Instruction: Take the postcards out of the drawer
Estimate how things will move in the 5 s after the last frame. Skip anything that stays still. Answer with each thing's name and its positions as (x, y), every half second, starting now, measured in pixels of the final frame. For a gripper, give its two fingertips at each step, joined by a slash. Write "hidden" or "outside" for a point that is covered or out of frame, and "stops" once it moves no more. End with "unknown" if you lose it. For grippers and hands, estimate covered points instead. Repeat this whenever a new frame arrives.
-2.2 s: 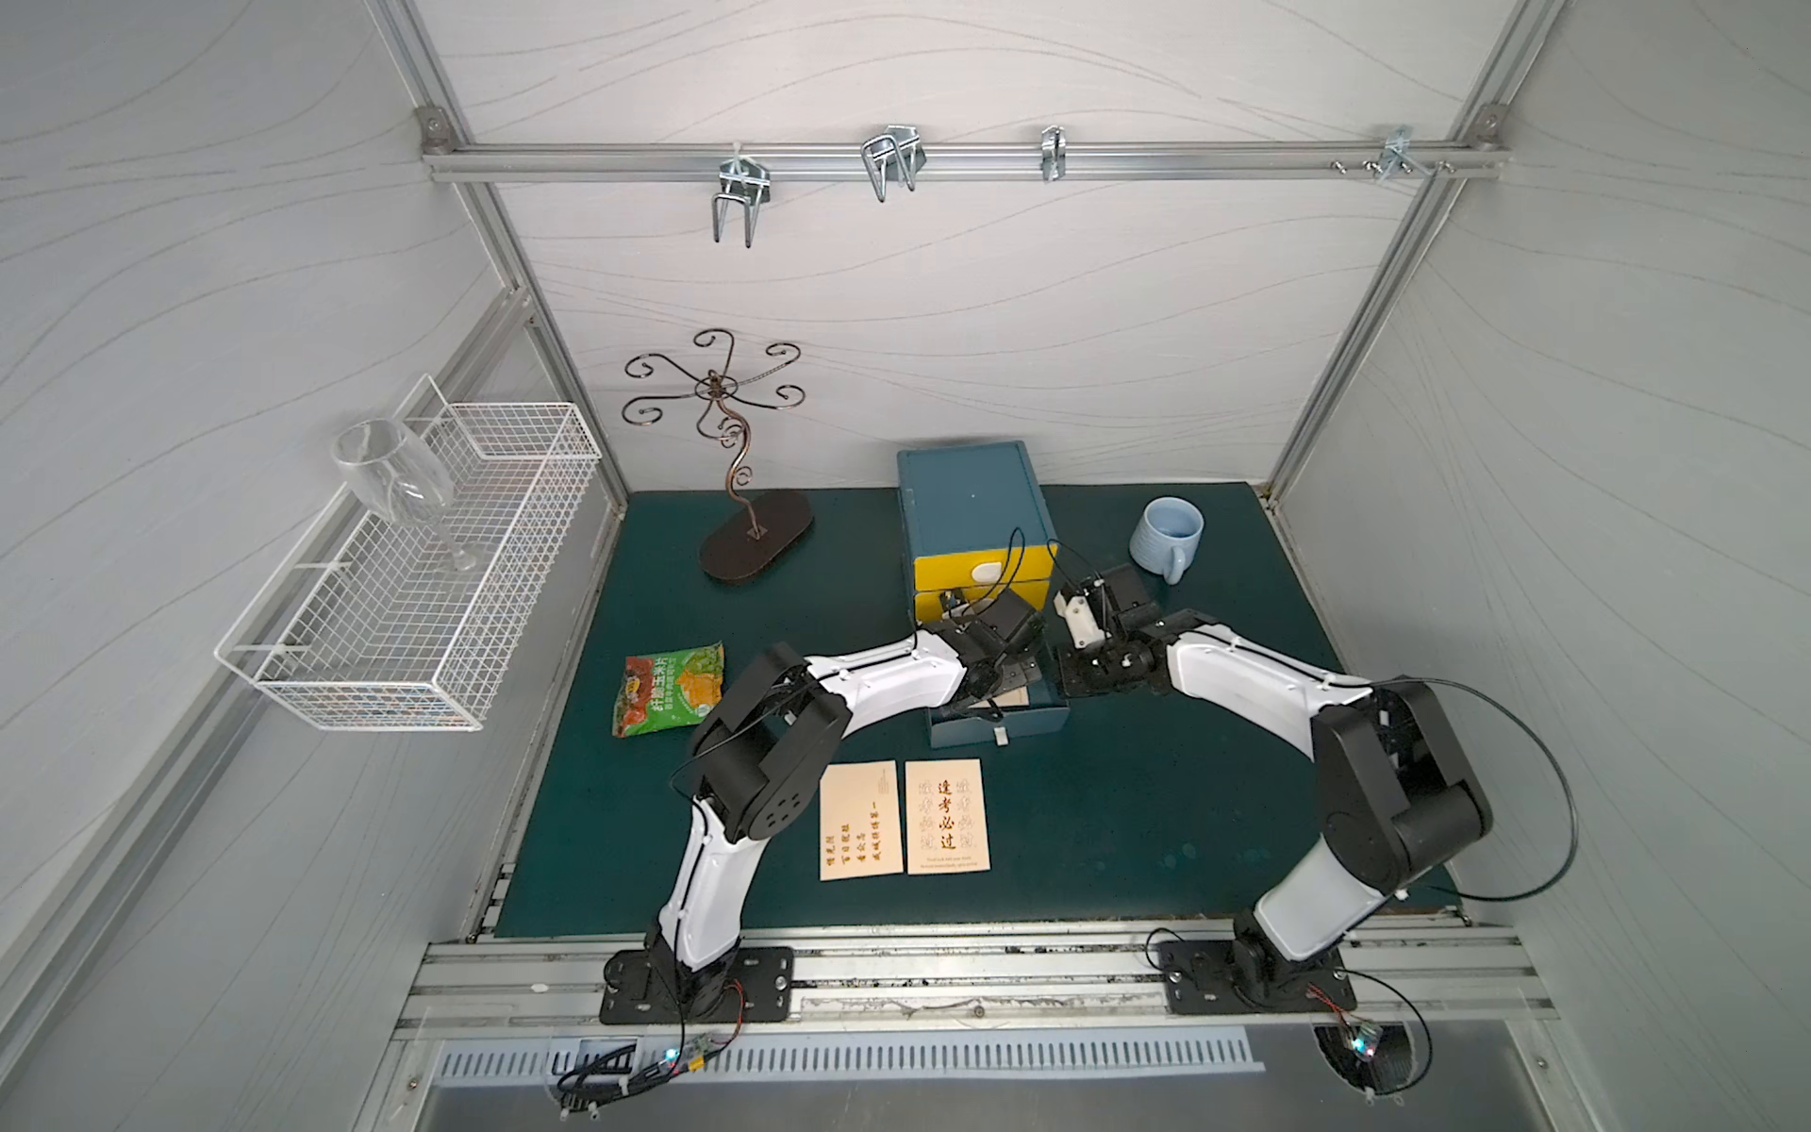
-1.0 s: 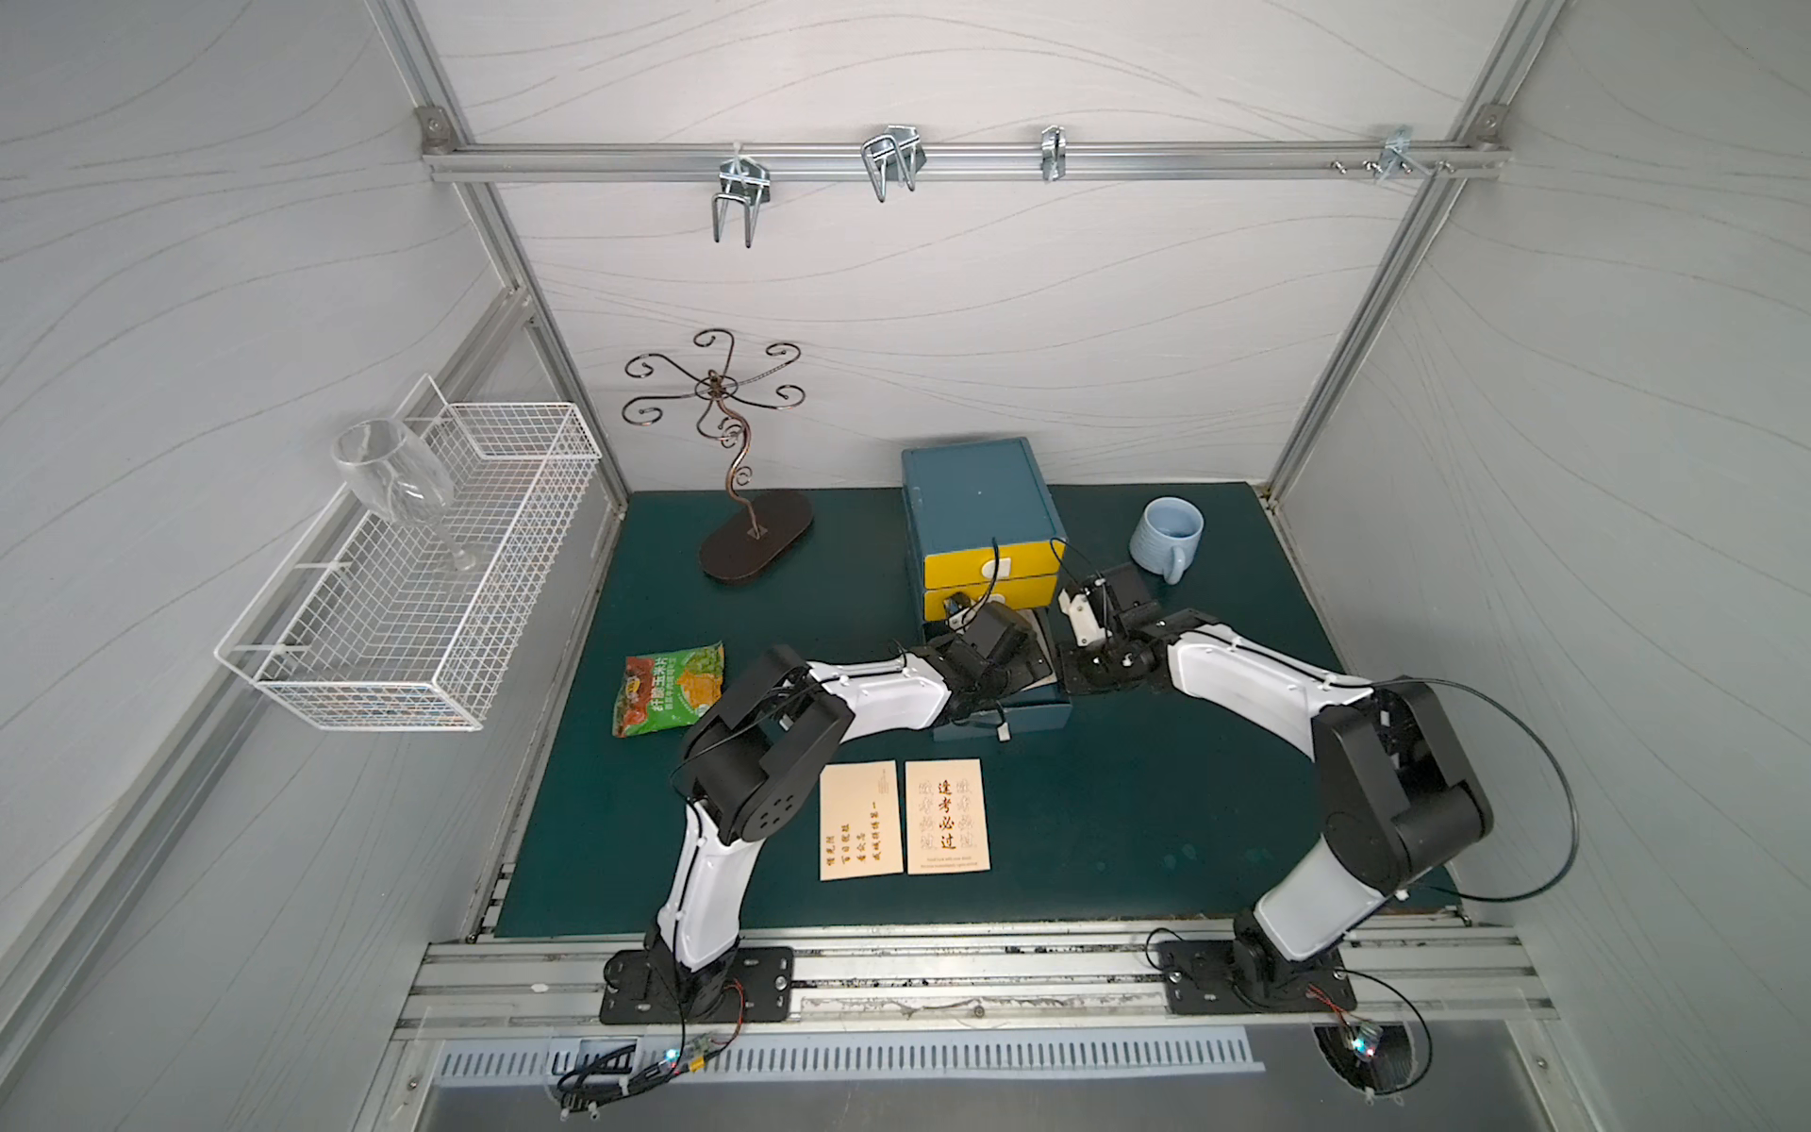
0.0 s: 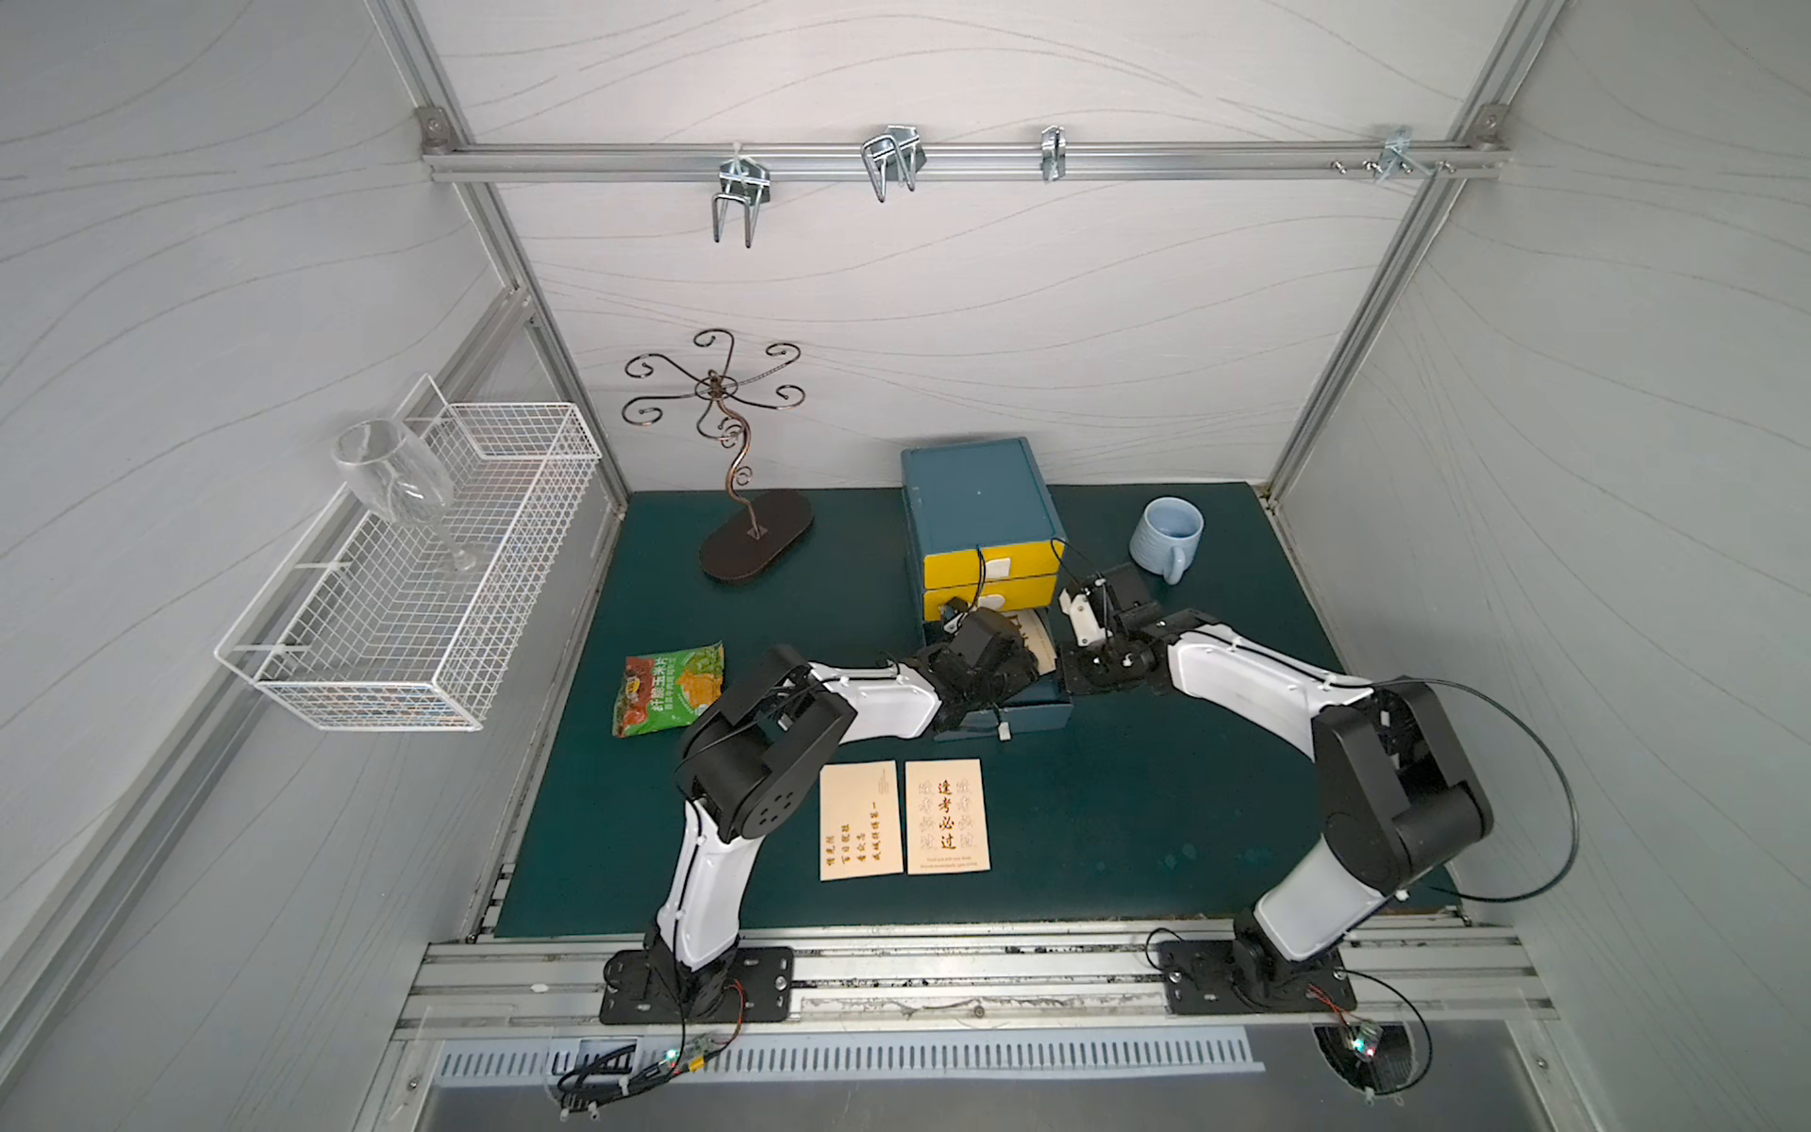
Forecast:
cream postcard with large red characters: (1019, 654) (1019, 652) (1019, 649) (1017, 648) (1018, 644) (1019, 649) (1037, 660) (1044, 665) (1050, 661) (1072, 651) (1094, 637)
robot's right gripper: (1058, 676)/(1059, 676) (1056, 676)/(1059, 676) (1056, 677)/(1059, 676) (1049, 682)/(1059, 681) (1049, 674)/(1067, 673) (1070, 662)/(1090, 661) (1069, 678)/(1092, 684) (1066, 674)/(1087, 684) (1062, 667)/(1075, 676) (1079, 655)/(1079, 656) (1119, 638)/(1119, 638)

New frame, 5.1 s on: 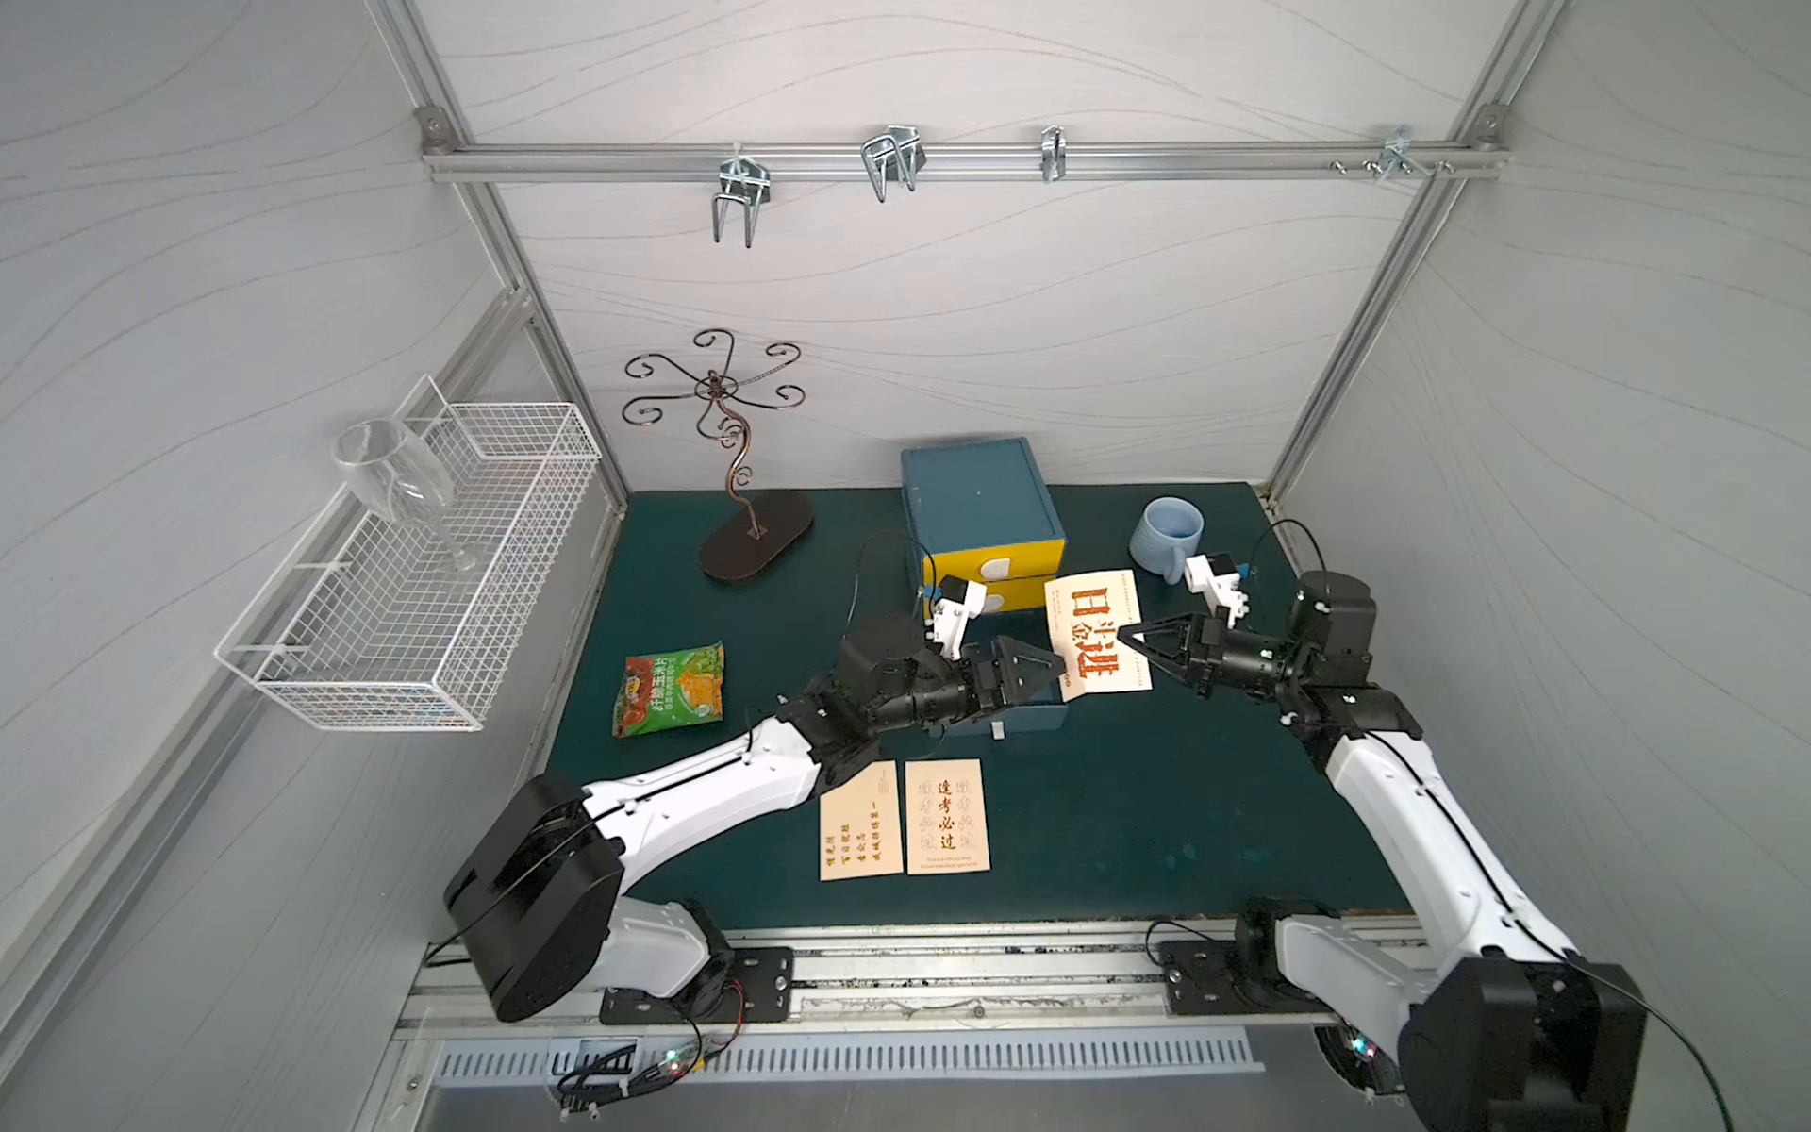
cream postcard with large red characters: (1098, 634) (1099, 629) (1094, 627) (1065, 642) (1054, 666) (1063, 750) (1056, 810) (1046, 830) (1037, 818) stops
robot's left gripper: (1034, 679)/(1065, 664) (1077, 665)/(1093, 658) (1078, 655)/(1080, 654) (1044, 681)/(1045, 681) (1013, 688)/(1028, 687) (896, 645)/(930, 633) (892, 662)/(927, 649) (895, 665)/(930, 652) (893, 667)/(929, 653) (892, 667)/(927, 653) (899, 636)/(936, 622)
robot's right gripper: (1119, 634)/(1119, 635) (1122, 624)/(1122, 625) (1124, 628)/(1124, 629) (1077, 654)/(1078, 654) (1064, 668)/(1065, 668) (1081, 749)/(1082, 749) (1074, 828)/(1075, 829) (1070, 833)/(1071, 833) (1062, 820)/(1062, 820) (1067, 816)/(1083, 821) (1071, 778)/(1097, 790)

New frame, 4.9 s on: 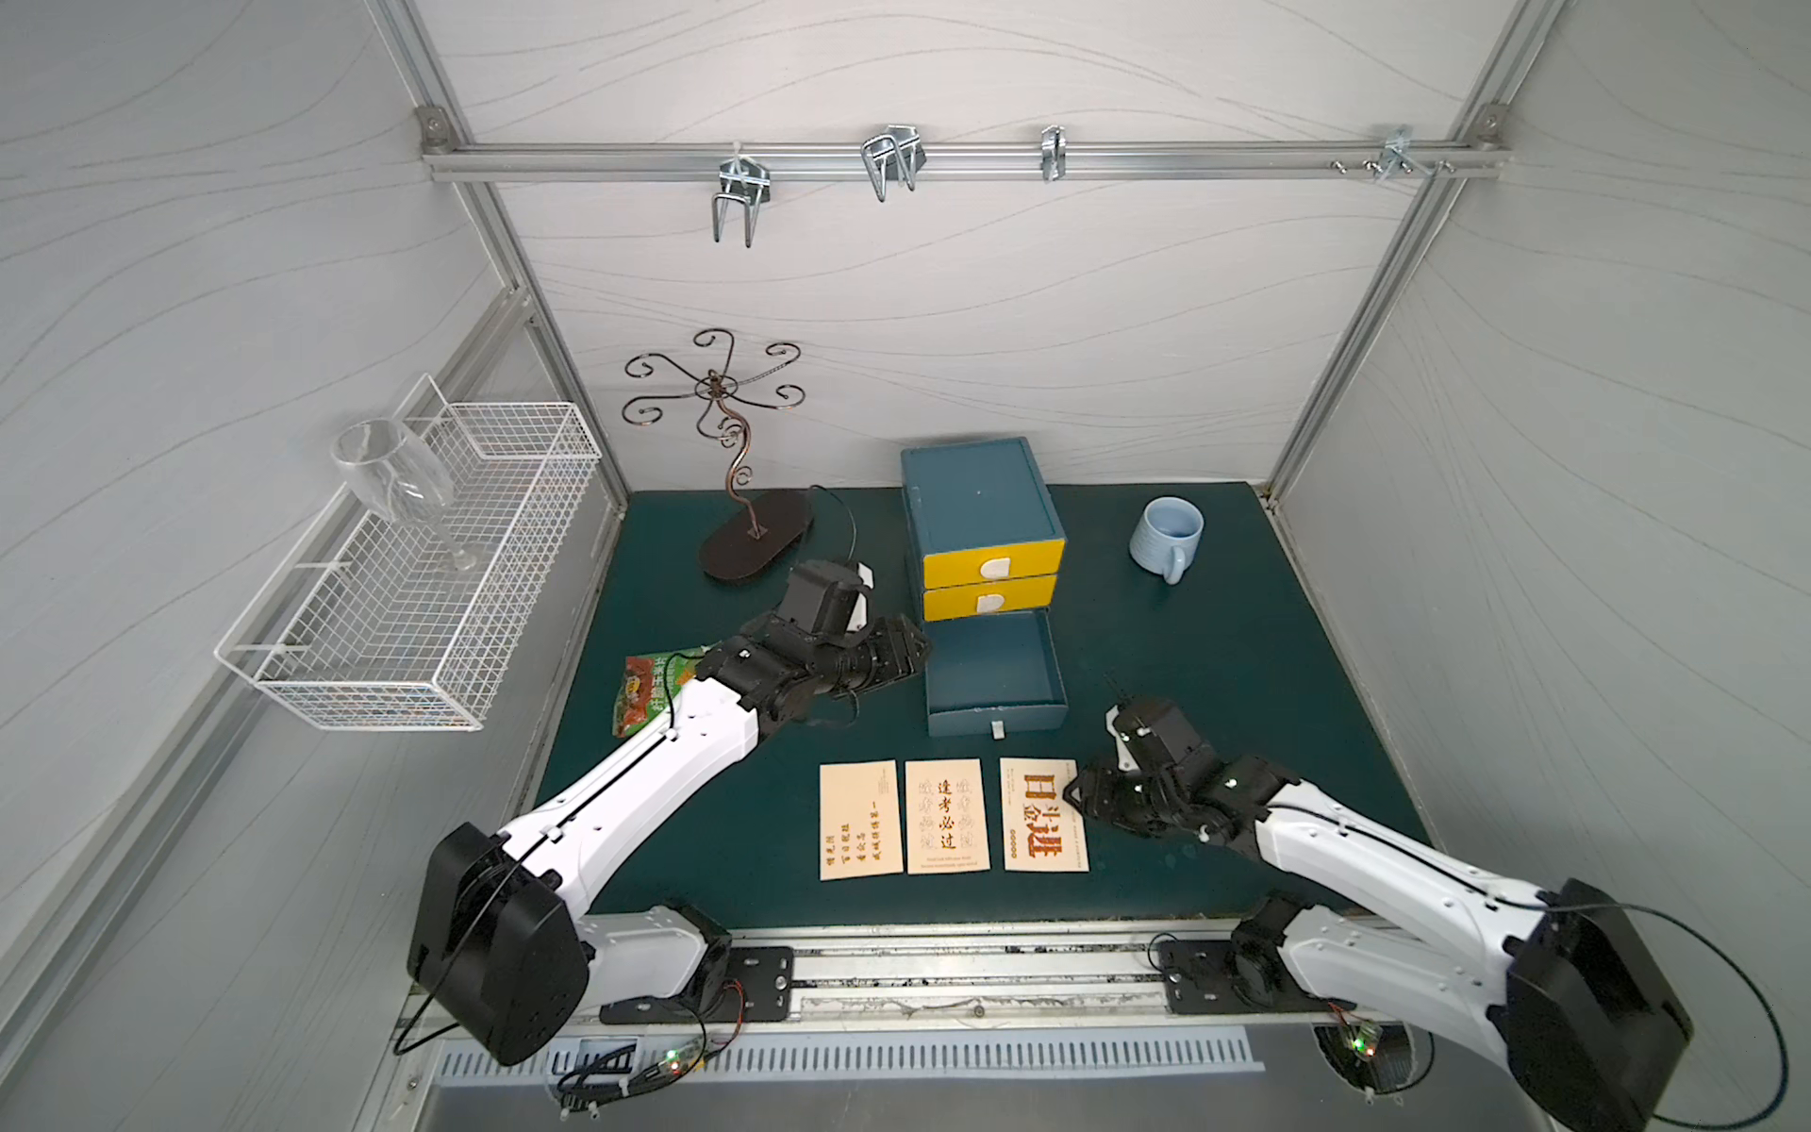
teal drawer: (993, 674) (993, 674) (993, 674) (990, 648) (986, 623) (981, 602) stops
robot's left gripper: (894, 658)/(930, 643) (957, 505)/(995, 495) (986, 514)/(1024, 507) (990, 517)/(1026, 511) (989, 518)/(1026, 513) (988, 519)/(1025, 513) (988, 521)/(1028, 515) (982, 506)/(1036, 497) (796, 517)/(865, 518) (690, 682)/(757, 669) (700, 654)/(765, 645)
robot's right gripper: (1067, 794)/(1094, 804) (1054, 763)/(1071, 774) (1045, 734)/(1051, 740) (1029, 692)/(1034, 696) (1013, 668)/(1014, 671) (1002, 642)/(1002, 645) (1003, 639)/(1004, 642) (1040, 618)/(1041, 619) (1204, 623)/(1213, 628) (1181, 666)/(1240, 684) (1139, 650)/(1200, 650)

